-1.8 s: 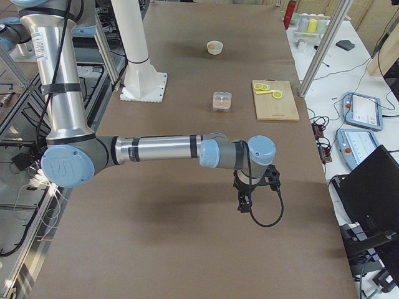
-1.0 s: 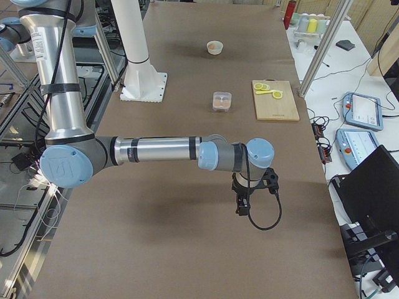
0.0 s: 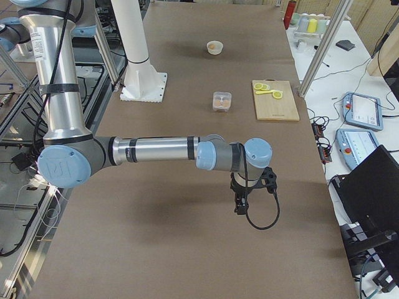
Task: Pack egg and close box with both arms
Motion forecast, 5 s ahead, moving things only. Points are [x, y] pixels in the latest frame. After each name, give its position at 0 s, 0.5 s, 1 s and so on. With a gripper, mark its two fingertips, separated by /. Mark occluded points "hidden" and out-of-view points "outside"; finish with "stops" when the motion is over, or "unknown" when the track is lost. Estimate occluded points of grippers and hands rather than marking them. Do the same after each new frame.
robot's left gripper: outside outside outside [218, 5]/[221, 9] [215, 23]/[219, 28] [212, 38]/[217, 43] [210, 44]/[214, 49] stops
robot's right gripper: [233, 190]/[237, 211] [231, 187]/[235, 209] [230, 181]/[234, 203] [230, 176]/[235, 197] [231, 173]/[236, 194] stops

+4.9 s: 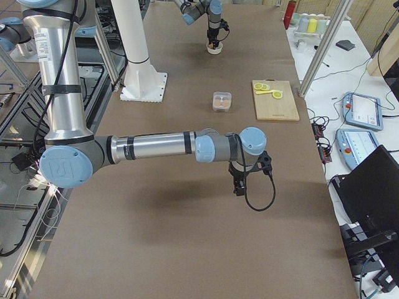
brown egg: [213, 47] [212, 46] [212, 46] [219, 50] [226, 54] [230, 63] [229, 75] [225, 83] [223, 86] [221, 90] [219, 95]
robot's left gripper: [210, 47]/[213, 52] [210, 48]/[213, 52] [210, 48]/[212, 51] [218, 44]/[221, 48] [224, 50]/[226, 53] [234, 64]/[233, 65] [230, 77]/[227, 79] [226, 84]/[223, 87] [222, 89]/[218, 92] [222, 92]/[218, 95] [222, 93]/[218, 96]

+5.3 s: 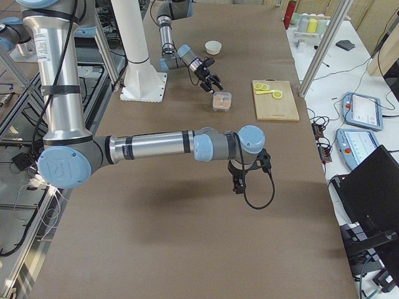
robot's left gripper: [222, 92]/[217, 96] [222, 88]/[214, 94] [229, 74]/[223, 78] [233, 50]/[232, 52] [230, 23]/[230, 23] [223, 15]/[223, 15] [221, 9]/[220, 12] [221, 5]/[219, 10] stops
robot's right gripper: [230, 170]/[236, 190] [231, 170]/[236, 190] [232, 168]/[238, 188] [234, 165]/[240, 185] [237, 145]/[241, 163] [231, 125]/[233, 140] [225, 111]/[225, 125] [222, 110]/[222, 116] [220, 108]/[220, 108] [220, 101]/[220, 101] [221, 94]/[221, 94]

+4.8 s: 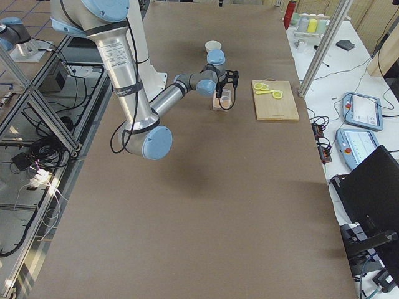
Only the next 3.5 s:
robot's left gripper: [221, 4]/[220, 9] [222, 4]/[220, 9] [222, 2]/[221, 7] [223, 0]/[221, 5] outside/[218, 2] outside stops
robot's right gripper: [220, 97]/[220, 97] [223, 92]/[223, 92] [235, 107]/[234, 117] [236, 136]/[237, 154] [229, 169]/[235, 188] [219, 185]/[226, 205] [215, 189]/[222, 209] [215, 189]/[221, 210]

